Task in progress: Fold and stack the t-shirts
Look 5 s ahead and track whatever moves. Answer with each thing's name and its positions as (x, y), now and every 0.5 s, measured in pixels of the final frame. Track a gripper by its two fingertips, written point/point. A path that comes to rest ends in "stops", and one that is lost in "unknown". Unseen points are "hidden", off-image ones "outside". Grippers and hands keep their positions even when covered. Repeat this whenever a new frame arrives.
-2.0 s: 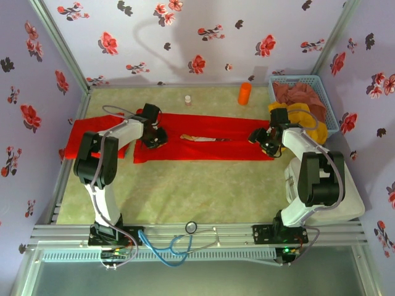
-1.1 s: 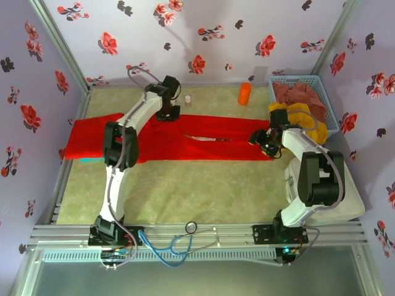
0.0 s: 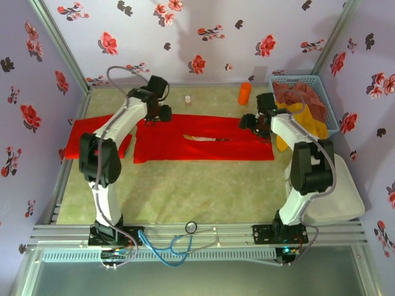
red t-shirt with printed graphic: (204, 138) (204, 137) (204, 138) (203, 142) (205, 157) (209, 167) (213, 169) stops
robot's left gripper: (155, 118)/(165, 118) (154, 149)/(162, 147) (153, 150)/(161, 148) (154, 149)/(161, 148) (159, 144)/(166, 143) (188, 147)/(194, 148) (188, 131)/(194, 132) (182, 128)/(190, 130) (162, 130)/(171, 131) (151, 156)/(160, 156) (156, 158)/(164, 157)
robot's right gripper: (243, 125)/(257, 131) (241, 127)/(252, 131) (238, 135)/(250, 137) (238, 138)/(250, 140) (229, 178)/(242, 178) (215, 201)/(229, 199) (207, 184)/(220, 183) (198, 152)/(213, 153) (203, 126)/(218, 126) (210, 121)/(222, 122) (213, 118)/(227, 120)

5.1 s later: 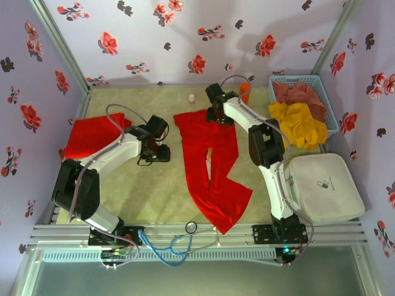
red t-shirt with printed graphic: (214, 167) (214, 167) (216, 164) (219, 159) (221, 156) (222, 153) (222, 153) (222, 153) (222, 153) (219, 154) (216, 155)
robot's left gripper: (156, 158)/(165, 157) (153, 154)/(166, 153) (146, 161)/(165, 158) (148, 161)/(167, 158) (168, 168)/(185, 166) (185, 182)/(200, 181) (197, 199)/(210, 198) (205, 207)/(215, 205) (206, 206)/(206, 206) (195, 207)/(195, 207) (174, 210)/(185, 208)
robot's right gripper: (211, 120)/(226, 121) (201, 127)/(216, 126) (206, 119)/(220, 120) (209, 109)/(223, 113) (209, 101)/(222, 106) (210, 103)/(224, 109) (218, 109)/(235, 115) (243, 149)/(257, 155) (254, 171)/(265, 175) (251, 181)/(261, 186) (237, 199)/(249, 203)

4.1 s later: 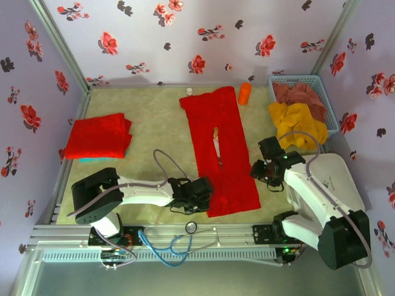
red t-shirt with printed graphic: (222, 153) (219, 154) (215, 156) (212, 157) (212, 157) (212, 156) (212, 155) (212, 145) (212, 137) (212, 133) (212, 131)
robot's left gripper: (206, 206)/(206, 206) (189, 206)/(189, 206) (174, 210)/(185, 208) (179, 212)/(187, 211) (181, 212)/(189, 211) (184, 212)/(186, 212) (190, 209)/(190, 209) (191, 176)/(191, 176) (187, 148)/(187, 148) (189, 133)/(189, 133) (188, 131)/(188, 131)
robot's right gripper: (255, 174)/(265, 178) (249, 183)/(259, 187) (237, 203)/(248, 206) (233, 207)/(242, 210) (231, 211)/(239, 214) (235, 212)/(235, 212) (236, 203)/(236, 203) (237, 176)/(237, 176) (237, 149)/(237, 149) (235, 134)/(235, 134) (235, 131)/(235, 131)

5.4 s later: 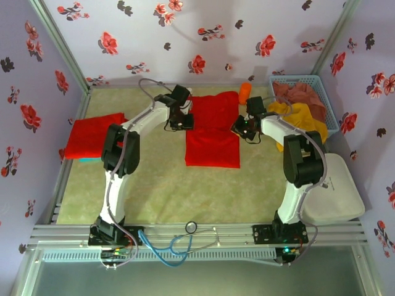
red t-shirt with printed graphic: (212, 130) (212, 130) (212, 130) (212, 130) (212, 130) (212, 130) (212, 130) (212, 130) (212, 130) (211, 131) (210, 144)
robot's left gripper: (187, 128)/(190, 127) (175, 131)/(184, 130) (178, 164)/(186, 162) (183, 164)/(192, 161) (183, 163)/(192, 160) (182, 163)/(191, 161) (180, 167)/(191, 163) (184, 166)/(193, 162) (187, 164)/(192, 162) (189, 161)/(189, 161) (188, 176)/(189, 176)
robot's right gripper: (233, 129)/(236, 131) (232, 127)/(243, 134) (233, 151)/(243, 156) (233, 162)/(242, 167) (233, 165)/(241, 169) (232, 159)/(238, 163) (234, 162)/(234, 162) (234, 162)/(234, 162) (234, 162)/(234, 162) (235, 160)/(235, 160) (236, 173)/(236, 173)

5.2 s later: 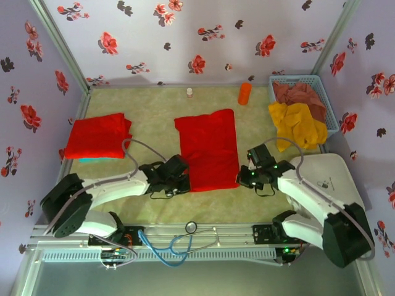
red t-shirt with printed graphic: (209, 152) (212, 156) (211, 150) (211, 144) (211, 142) (211, 142) (211, 141) (210, 140) (210, 138) (212, 134) (214, 132)
robot's left gripper: (187, 187)/(187, 187) (188, 185)/(188, 185) (184, 170)/(184, 170) (184, 154)/(184, 154) (184, 143)/(185, 143) (185, 141)/(185, 141) (184, 133)/(184, 133) (183, 125)/(183, 125) (183, 125)/(183, 125) (175, 121)/(182, 118) (181, 122)/(188, 118)
robot's right gripper: (238, 180)/(238, 180) (243, 177)/(243, 177) (241, 164)/(241, 164) (242, 150)/(242, 150) (241, 139)/(241, 139) (240, 135)/(240, 135) (238, 127)/(238, 127) (234, 120)/(234, 120) (232, 119)/(232, 119) (235, 114)/(239, 116) (229, 110)/(240, 118)

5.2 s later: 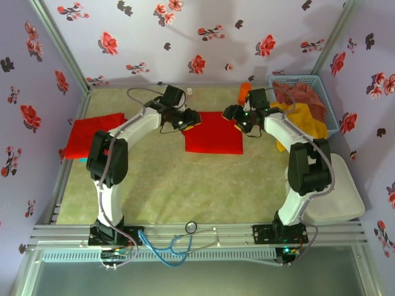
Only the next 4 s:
red t-shirt with printed graphic: (214, 133) (213, 133) (212, 134) (212, 134) (212, 135) (213, 142) (213, 157) stops
robot's left gripper: (192, 125)/(199, 122) (195, 140)/(201, 137) (192, 143)/(197, 140) (187, 113)/(193, 111) (195, 130)/(200, 128) (194, 137)/(199, 134) (190, 151)/(197, 148) (174, 141)/(187, 139) (175, 149)/(188, 148)
robot's right gripper: (225, 116)/(235, 124) (222, 133)/(231, 141) (224, 138)/(233, 145) (229, 119)/(239, 127) (222, 120)/(230, 129) (222, 127)/(230, 135) (223, 146)/(233, 153) (226, 139)/(237, 146) (227, 141)/(238, 148)

